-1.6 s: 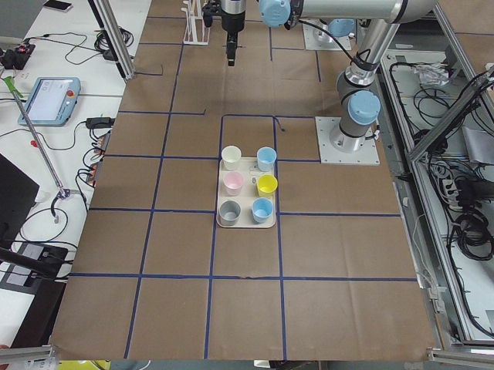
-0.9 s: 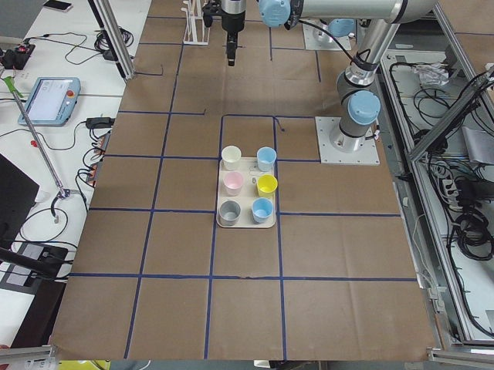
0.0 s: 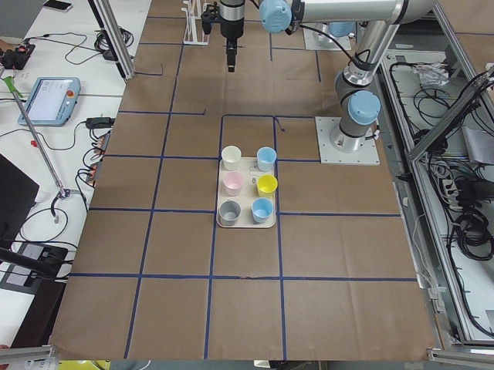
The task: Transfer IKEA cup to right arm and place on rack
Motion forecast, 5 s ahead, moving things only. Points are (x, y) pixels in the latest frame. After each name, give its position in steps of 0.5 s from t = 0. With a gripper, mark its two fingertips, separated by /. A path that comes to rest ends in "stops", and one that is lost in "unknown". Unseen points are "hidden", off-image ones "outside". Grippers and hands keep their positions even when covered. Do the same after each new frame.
cream cup: (231, 157) (231, 157) (231, 157) (231, 157) (231, 157) (231, 157) (231, 157) (231, 157) (231, 157) (230, 158) (215, 143)
robot's left gripper: (231, 74)/(232, 58) (233, 100)/(234, 82) (238, 131)/(239, 112) (238, 144)/(238, 125) (236, 153)/(235, 134) (234, 154)/(234, 136) (235, 157)/(235, 140) (233, 161)/(233, 143) (232, 157)/(232, 149) (231, 150)/(231, 149) (230, 133)/(230, 132)

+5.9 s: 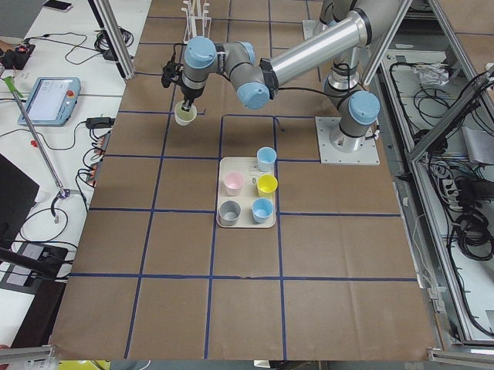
cream cup: (185, 113) (183, 93) (181, 72) (189, 57) (196, 52) (199, 53) (202, 53) stops
robot's left gripper: (185, 103)/(185, 103) (174, 71)/(175, 71) (187, 62)/(188, 62) (198, 48)/(199, 47) (207, 48)/(207, 47) (208, 47)/(208, 47) (209, 47)/(209, 47) (210, 46)/(211, 45) stops
robot's right gripper: outside outside (232, 1)/outside (224, 9)/(229, 11) (218, 5)/(228, 16) (216, 4)/(225, 19) (214, 16)/(223, 31) (216, 30)/(225, 43) (207, 24)/(216, 39) (203, 30)/(212, 45) (201, 36)/(211, 50)

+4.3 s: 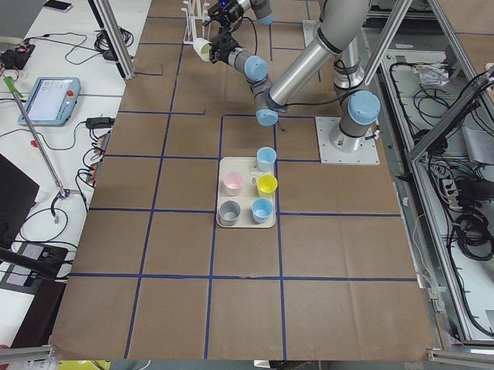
cream cup: (203, 49) (203, 49) (203, 49) (203, 49) (203, 49) (203, 49) (203, 49) (199, 43) (194, 34) (189, 22) (184, 6)
robot's left gripper: (210, 44)/(211, 43) (211, 44)/(211, 43) (211, 43)/(211, 43) (211, 43)/(211, 42) (211, 42)/(211, 42) (211, 42)/(211, 42) (210, 42)/(210, 41) (206, 47)/(217, 33) (209, 52)/(221, 34) (207, 59)/(217, 39) (205, 55)/(209, 32)
robot's right gripper: (205, 27)/(213, 42) (202, 35)/(211, 49) (199, 36)/(209, 51) (198, 38)/(208, 53) (197, 40)/(207, 55) (197, 43)/(206, 57) (197, 45)/(205, 57) (196, 44)/(204, 55) (190, 34)/(196, 45) (182, 20)/(186, 25) (177, 2)/(180, 1)

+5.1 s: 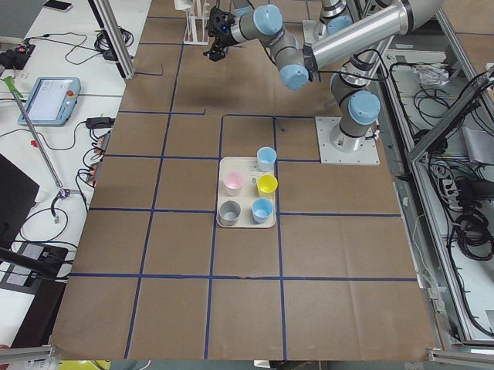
cream cup: (183, 2) (182, 1) (182, 0) (181, 0) (181, 2) (182, 6) (184, 12) (185, 16) stops
robot's left gripper: (205, 54)/(207, 31) (215, 61)/(212, 41) (231, 75)/(227, 60) (240, 95)/(237, 79) (252, 129)/(251, 110) (271, 137)/(269, 118) (273, 141)/(271, 122) (272, 152)/(271, 134) (270, 158)/(268, 141) (270, 159)/(268, 143) (270, 158)/(269, 146)
robot's right gripper: outside outside outside outside outside (177, 5)/outside (177, 6)/outside (177, 2)/outside outside outside outside

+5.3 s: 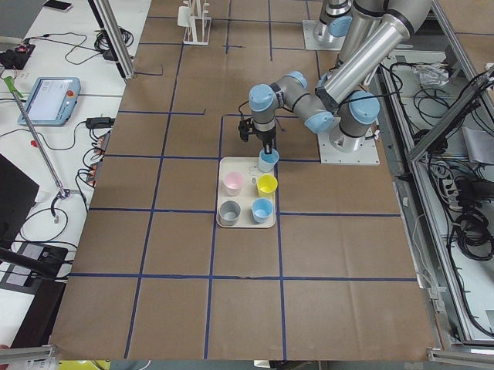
light blue cup: (268, 160) (255, 147) (236, 135) (204, 125) (182, 114) (162, 101) (165, 88) (172, 74) (179, 64) (187, 63) (189, 61)
robot's left gripper: (269, 154)/(269, 151) (260, 149)/(260, 148) (242, 125)/(242, 124) (211, 119)/(211, 118) (182, 106)/(182, 105) (169, 97)/(170, 96) (169, 89)/(170, 89) (181, 70)/(182, 69) (191, 62)/(192, 61) (197, 60)/(198, 59) (200, 54)/(201, 54)
robot's right gripper: outside outside/(190, 11) (188, 7)/(195, 25) (191, 14)/(198, 32) (195, 18)/(203, 36) (198, 15)/(204, 33) (198, 14)/(204, 33) (193, 19)/(198, 38) (190, 28)/(196, 46) (191, 29)/(197, 48) (190, 39)/(196, 58)

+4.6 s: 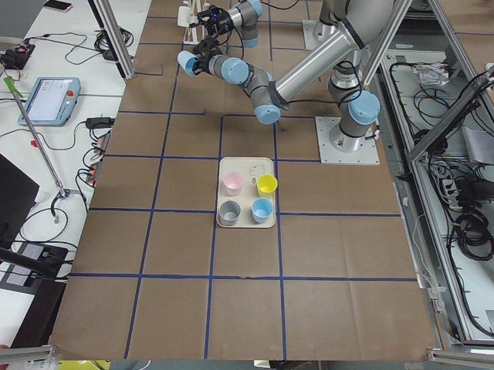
light blue cup: (188, 63) (189, 61) (190, 59) (191, 57) (191, 57) (191, 57) (191, 57) (191, 57) (191, 56) (190, 53) (189, 40)
robot's left gripper: (198, 59)/(199, 58) (200, 54)/(201, 54) (200, 54)/(201, 53) (200, 54)/(201, 53) (200, 54)/(201, 53) (201, 54)/(201, 53) (201, 54)/(201, 53) (201, 54)/(201, 53) (197, 56)/(204, 48) (191, 67)/(205, 51) (192, 82)/(204, 64)
robot's right gripper: (191, 30)/(197, 49) (190, 41)/(196, 59) (189, 43)/(196, 61) (188, 43)/(194, 61) (187, 45)/(194, 64) (187, 46)/(193, 64) (187, 47)/(193, 65) (186, 51)/(191, 65) (186, 51)/(191, 65) (185, 47)/(189, 61) (180, 39)/(185, 53)

